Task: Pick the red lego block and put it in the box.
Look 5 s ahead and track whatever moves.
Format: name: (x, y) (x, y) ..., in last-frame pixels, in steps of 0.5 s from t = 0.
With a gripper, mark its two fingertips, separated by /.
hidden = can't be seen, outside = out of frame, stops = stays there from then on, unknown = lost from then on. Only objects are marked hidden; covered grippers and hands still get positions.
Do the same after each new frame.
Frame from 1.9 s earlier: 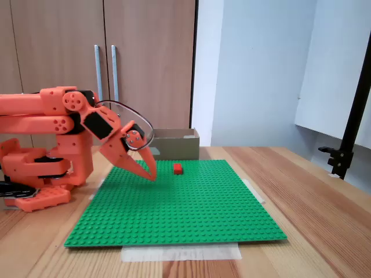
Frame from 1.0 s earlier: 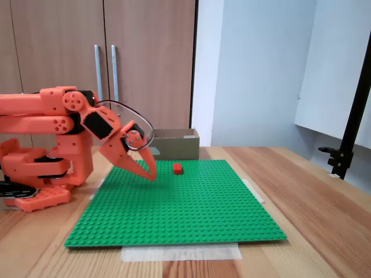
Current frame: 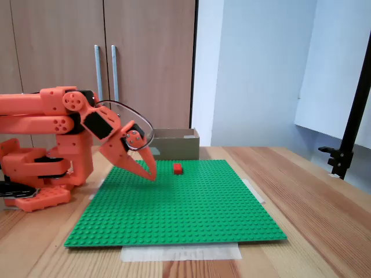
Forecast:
gripper: (146, 192)/(146, 192) (146, 192)/(146, 192) (146, 192)/(146, 192) (146, 189)/(146, 189) (152, 175)/(152, 175) (160, 154)/(160, 154) (169, 143)/(169, 143) (173, 137)/(173, 137) (174, 142)/(175, 141) (174, 150)/(182, 150) (173, 159)/(187, 159)

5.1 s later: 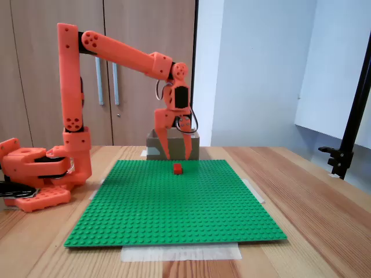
red lego block: (177, 169) (177, 169) (177, 169) (177, 169) (177, 169) (176, 169) (176, 167) (180, 153) (182, 137) (182, 122) (177, 118)
gripper: (171, 162)/(186, 162) (170, 169)/(185, 169) (171, 172)/(186, 171) (173, 173)/(188, 172) (173, 173)/(185, 172) (174, 173)/(180, 173) (171, 172)/(177, 172) (177, 158)/(183, 157) (180, 141)/(185, 139) (182, 125)/(187, 123) (174, 119)/(179, 117)

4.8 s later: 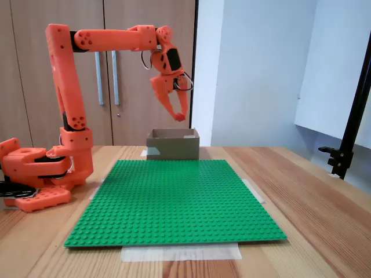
red lego block: (180, 117) (172, 119) (172, 123) (172, 127) (173, 127) hidden hidden hidden hidden hidden hidden
gripper: (178, 120)/(183, 118) (170, 123)/(174, 121) (169, 128)/(174, 126) (169, 130)/(173, 129) (170, 130)/(174, 129) (170, 130)/(176, 128) (169, 126)/(176, 124) (172, 118)/(172, 118) (183, 114)/(183, 114) (179, 129)/(179, 129) (168, 147)/(168, 147)

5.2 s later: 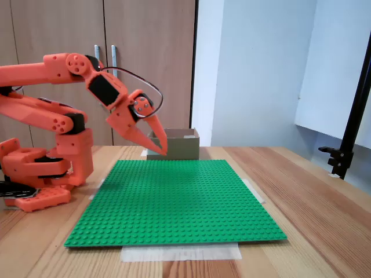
gripper: (166, 155)/(166, 155) (159, 175)/(159, 175) (153, 189)/(153, 189) (150, 193)/(150, 193) stops

